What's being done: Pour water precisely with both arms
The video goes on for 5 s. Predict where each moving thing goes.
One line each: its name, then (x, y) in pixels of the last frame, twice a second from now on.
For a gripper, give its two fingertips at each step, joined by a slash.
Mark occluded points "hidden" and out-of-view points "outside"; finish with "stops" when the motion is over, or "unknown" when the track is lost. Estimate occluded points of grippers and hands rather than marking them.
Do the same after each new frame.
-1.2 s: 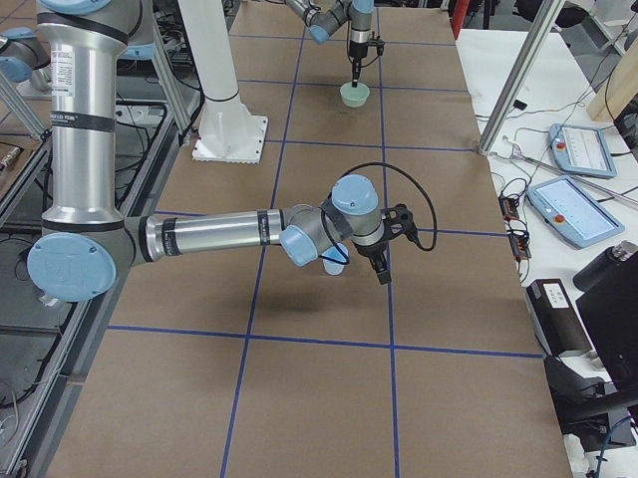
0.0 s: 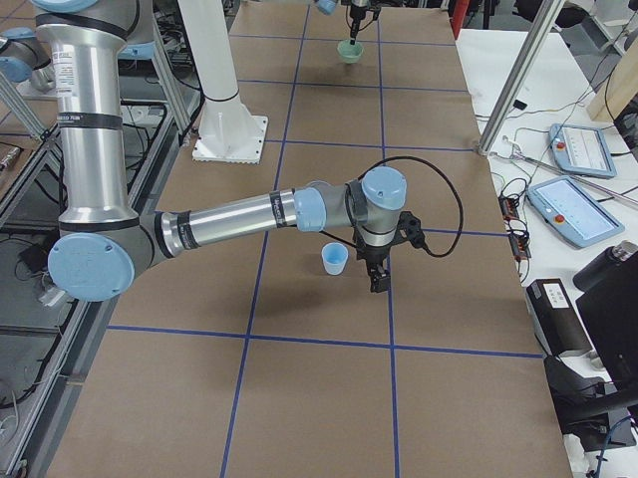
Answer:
robot's left gripper: (352, 46)/(352, 46) (349, 47)/(349, 47) (355, 37)/(354, 42) (366, 13)/(362, 20) outside/(364, 5) outside outside stops
robot's right gripper: (361, 260)/(375, 290) (355, 259)/(367, 289) (356, 260)/(367, 291) (357, 262)/(368, 294) (352, 268)/(362, 301) (346, 276)/(354, 310) (341, 280)/(348, 314) (340, 281)/(347, 315) (335, 286)/(340, 319) (333, 292)/(339, 326) (335, 302)/(341, 336)

